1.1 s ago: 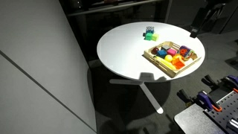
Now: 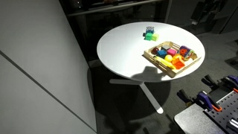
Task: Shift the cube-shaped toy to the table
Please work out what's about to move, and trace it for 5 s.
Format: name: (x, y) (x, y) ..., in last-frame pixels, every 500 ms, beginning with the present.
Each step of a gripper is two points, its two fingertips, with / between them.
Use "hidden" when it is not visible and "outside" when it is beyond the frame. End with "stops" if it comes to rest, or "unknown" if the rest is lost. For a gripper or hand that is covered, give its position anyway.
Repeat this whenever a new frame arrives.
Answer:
colourful soft toy cube: (185, 53) (185, 53) (185, 53) (185, 53) (185, 53) (185, 53) (185, 53) (185, 54) (186, 52) (189, 44) (193, 40)
black robot gripper: (194, 25)/(207, 22) (194, 29)/(206, 26) (193, 32)/(205, 28) (193, 35)/(204, 30) (193, 39)/(202, 33) (189, 45)/(201, 38) (183, 50)/(195, 44) (184, 51)/(193, 47) (187, 49)/(190, 47) (191, 40)/(194, 39) (195, 34)/(198, 34)

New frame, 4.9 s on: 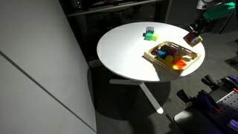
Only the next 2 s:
colourful soft toy cube: (193, 39) (193, 44) (198, 43) stops
black robot gripper: (195, 34)/(198, 33) (193, 33)/(199, 35) (189, 38)/(202, 35) (186, 38)/(200, 33) (191, 36)/(203, 31)

